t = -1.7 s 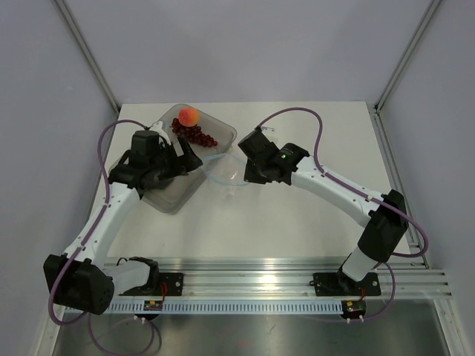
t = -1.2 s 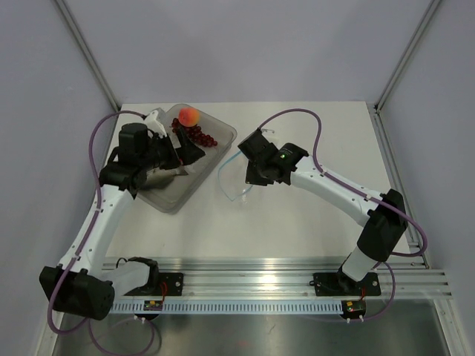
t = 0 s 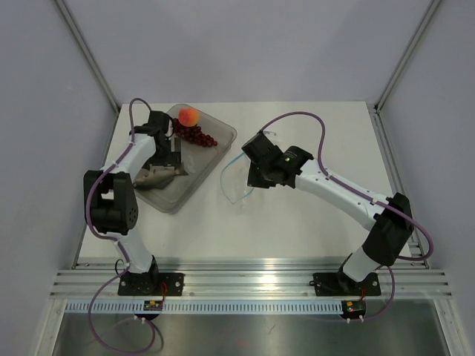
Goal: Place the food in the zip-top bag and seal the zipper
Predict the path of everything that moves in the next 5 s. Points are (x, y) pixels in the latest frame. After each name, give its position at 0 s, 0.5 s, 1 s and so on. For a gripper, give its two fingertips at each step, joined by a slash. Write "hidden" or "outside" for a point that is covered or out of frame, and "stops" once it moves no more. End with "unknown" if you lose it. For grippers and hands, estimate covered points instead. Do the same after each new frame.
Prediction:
clear zip-top bag with blue zipper: (240, 183) (239, 183) (237, 183) (238, 183) (238, 183) (240, 184) (242, 185) (242, 184) (235, 180) (226, 175) (226, 177)
grey toy fish: (159, 178) (159, 178) (159, 178) (164, 178) (170, 178) (170, 177) (169, 174) (169, 160) (188, 154) (214, 151) (222, 156)
robot's left gripper: (150, 169)/(174, 168) (150, 170)/(170, 177) (153, 172)/(167, 177) (175, 166)/(183, 166) (172, 160)/(194, 163) (166, 173)/(185, 180) (175, 172)/(175, 172) (173, 148)/(173, 148) (182, 123)/(182, 123) (207, 141)/(208, 141) (214, 147)/(214, 147)
robot's right gripper: (252, 183)/(252, 183) (250, 186)/(250, 186) (249, 184)/(249, 184) (249, 184)/(249, 184) (250, 184)/(250, 184) (252, 185)/(252, 185) (254, 186)/(254, 186) (254, 185)/(254, 185) (245, 179)/(245, 179) (237, 176)/(237, 176) (235, 174)/(235, 174)

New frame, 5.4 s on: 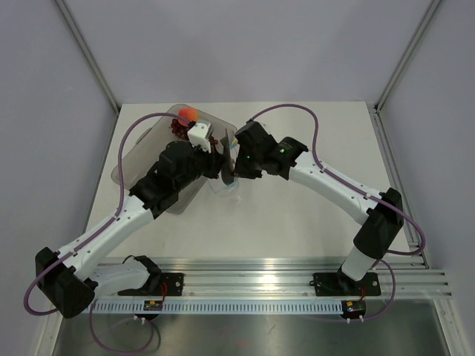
clear zip-top bag with blue zipper: (226, 178) (226, 179) (227, 179) (230, 180) (233, 181) (240, 179) (245, 180) (248, 184) (252, 187) (260, 198) (258, 199)
grey toy fish: (227, 160) (228, 173) (227, 183) (228, 184) (232, 185) (241, 178) (246, 176) (248, 181) (253, 186) (264, 198) (258, 196)
robot's left gripper: (225, 156)/(226, 156) (219, 160)/(232, 164) (202, 148)/(222, 152) (195, 177)/(208, 176) (208, 187)/(215, 186) (223, 167)/(223, 167) (234, 182)/(235, 182) (237, 173)/(237, 173) (241, 180)/(241, 180) (249, 182)/(250, 182) (257, 165)/(257, 165)
robot's right gripper: (234, 174)/(234, 174) (233, 174)/(233, 174) (235, 174)/(235, 174) (236, 175)/(236, 175) (236, 175)/(236, 175) (242, 177)/(242, 177) (257, 187)/(257, 187) (265, 182)/(265, 182) (268, 186)/(268, 186) (276, 187)/(276, 187) (277, 180)/(277, 180)

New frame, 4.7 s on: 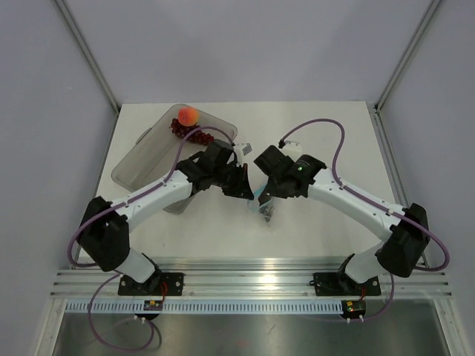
clear zip-top bag with blue zipper: (263, 202) (255, 198) (253, 190) (258, 192) (261, 194) (262, 195) (258, 197) (259, 202) (260, 211) (258, 210) (255, 208)
grey toy fish: (267, 202) (253, 193) (254, 187) (257, 194) (259, 198) (261, 200) (256, 201) (257, 207) (255, 214) stops
robot's left gripper: (253, 196)/(253, 196) (259, 185)/(260, 185) (254, 175)/(255, 175) (255, 179)/(255, 179) (256, 181)/(256, 181) (256, 182)/(257, 182) (257, 183)/(257, 184) (257, 185)/(257, 185) (258, 198)/(258, 198) stops
robot's right gripper: (275, 191)/(275, 191) (274, 195)/(274, 195) (273, 186)/(275, 186) (281, 182)/(292, 185) (287, 180)/(291, 182) (276, 184)/(280, 185) (266, 195)/(275, 198) (267, 200)/(280, 206) (269, 213)/(280, 219) (269, 211)/(277, 219) (272, 203)/(277, 209)

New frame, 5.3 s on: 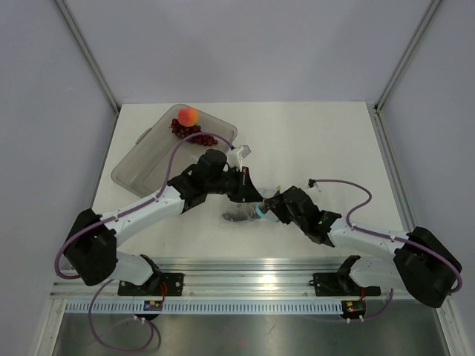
clear zip-top bag with blue zipper: (251, 209) (250, 210) (245, 212) (241, 214) (240, 215) (236, 220) (233, 224) (244, 222) (255, 219) (262, 212) (269, 208)
grey toy fish: (248, 212) (246, 212) (241, 216) (236, 219) (233, 221) (231, 227) (229, 232) (240, 227) (250, 223) (260, 213) (268, 211)
robot's left gripper: (262, 198)/(263, 198) (263, 198)/(263, 198) (262, 202)/(262, 202) (259, 207)/(259, 207) (258, 209)/(258, 209) (257, 210)/(257, 210) (256, 213)/(257, 214) (258, 214)/(258, 214) (266, 205)/(267, 205) (264, 200)/(264, 200) (267, 195)/(267, 195)
robot's right gripper: (267, 200)/(271, 206) (261, 204)/(268, 212) (252, 199)/(256, 204) (249, 207)/(253, 213) (245, 210)/(245, 210) (247, 210)/(247, 210) (238, 224)/(238, 224) (235, 223)/(237, 224) (254, 214)/(261, 217) (276, 198)/(286, 203) (285, 211)/(298, 218)

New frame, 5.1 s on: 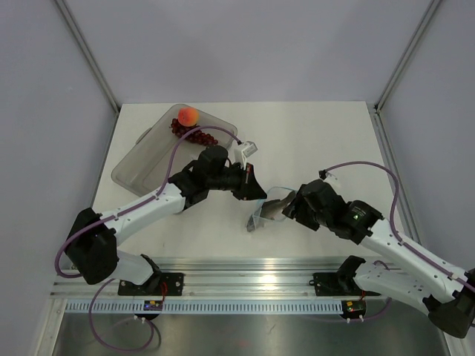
clear zip-top bag with blue zipper: (270, 208) (267, 203) (269, 203) (271, 201) (271, 195) (269, 190) (267, 188) (266, 188) (264, 188) (261, 189) (260, 190)
grey toy fish: (269, 211) (260, 204) (266, 204) (272, 201) (273, 195) (273, 191) (272, 190) (271, 191) (269, 192) (265, 193) (262, 194)
robot's left gripper: (267, 195)/(267, 195) (265, 194)/(265, 194) (259, 188)/(260, 188) (257, 193)/(257, 193) (255, 192)/(258, 193) (235, 168)/(252, 176) (183, 143)/(204, 139) (171, 138)/(191, 128) (169, 133)/(182, 122) (172, 123)/(187, 110) (177, 121)/(192, 109)
robot's right gripper: (284, 211)/(296, 218) (287, 216)/(287, 216) (282, 186)/(282, 186) (291, 194)/(291, 194) (288, 191)/(288, 191) (281, 185)/(281, 185) (278, 185)/(278, 185) (277, 183)/(277, 183) (273, 183)/(273, 183) (269, 182)/(269, 182) (267, 182)/(267, 182)

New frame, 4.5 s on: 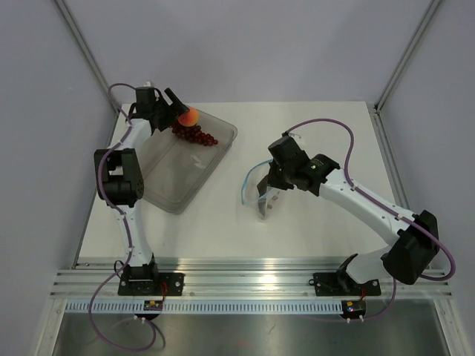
clear zip-top bag with blue zipper: (261, 189) (260, 190) (260, 190) (260, 190) (259, 190) (259, 190) (258, 191) (258, 193) (258, 193) (252, 189) (246, 188)
grey toy fish: (264, 194) (262, 194) (261, 194) (261, 194) (261, 194) (261, 195) (260, 196) (260, 197) (260, 197) (254, 194) (252, 195)
orange peach: (189, 116) (189, 116) (185, 124) (181, 144) (177, 170) (176, 176) stops
bunch of red grapes: (193, 134) (193, 134) (193, 136) (193, 136) (194, 135) (194, 135) (194, 135) (193, 135) (180, 132) (189, 124) (215, 147)
robot's left gripper: (172, 122)/(187, 110) (178, 121)/(192, 110) (178, 125)/(192, 115) (169, 142)/(185, 133) (162, 154)/(183, 142) (167, 137)/(184, 124) (172, 139)/(185, 126) (178, 133)/(181, 129) (176, 121)/(177, 120) (181, 110)/(182, 110) (207, 130)/(207, 130)
robot's right gripper: (268, 182)/(268, 182) (267, 182)/(267, 182) (266, 182)/(266, 182) (266, 182)/(266, 182) (267, 183)/(267, 183) (267, 183)/(267, 183) (265, 184)/(265, 184) (264, 185)/(264, 185) (265, 185)/(265, 185) (258, 183)/(258, 183) (248, 179)/(248, 179)

